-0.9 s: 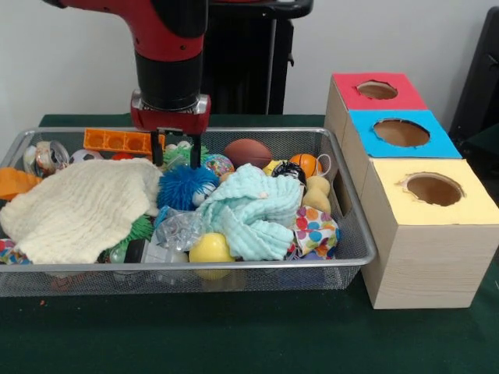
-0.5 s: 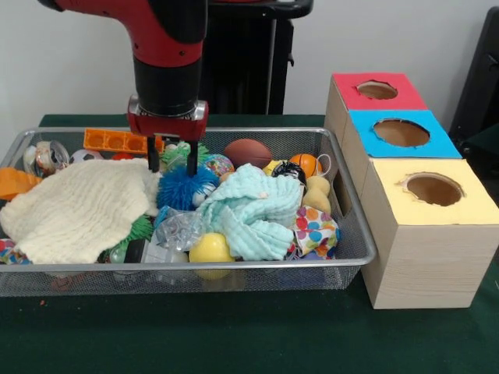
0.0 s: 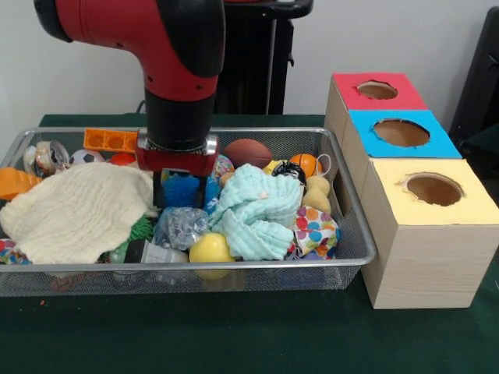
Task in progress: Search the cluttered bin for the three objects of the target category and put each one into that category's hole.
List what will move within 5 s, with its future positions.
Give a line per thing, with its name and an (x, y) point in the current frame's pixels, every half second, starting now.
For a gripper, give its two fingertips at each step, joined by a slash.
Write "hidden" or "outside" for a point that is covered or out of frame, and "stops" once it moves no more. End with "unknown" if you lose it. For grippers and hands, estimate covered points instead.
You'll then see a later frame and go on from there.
crushed clear plastic bottle: (181, 228) (183, 228) (187, 228) (186, 228) (198, 224) (211, 220) (214, 223) (194, 227) (179, 228) stops
gripper: (188, 207)/(159, 206) (193, 222)/(164, 221) (173, 222)/(171, 222) (172, 222)/(169, 222) (178, 213)/(175, 213) (192, 203)/(190, 203) (189, 208)/(188, 208) (203, 207)/(203, 207) (242, 190)/(242, 190) (277, 177)/(244, 176) (271, 177)/(236, 176)

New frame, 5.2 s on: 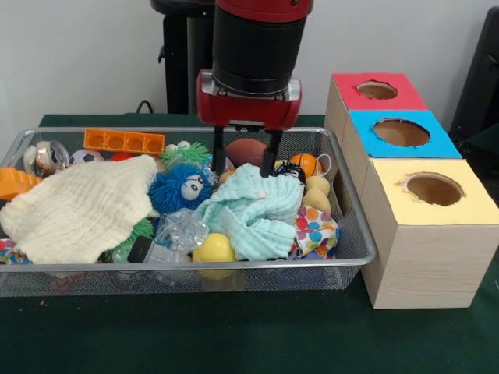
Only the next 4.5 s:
crushed clear plastic bottle: (181, 229) (181, 229) (181, 229) (181, 229) (181, 229) (181, 229) (181, 232) (177, 236) stops
gripper: (258, 177)/(223, 175) (215, 176)/(180, 173) (200, 177)/(165, 173) (203, 187)/(170, 184) (206, 203)/(174, 201) (209, 211)/(177, 209) (208, 220)/(177, 219) (199, 223)/(167, 221) stops

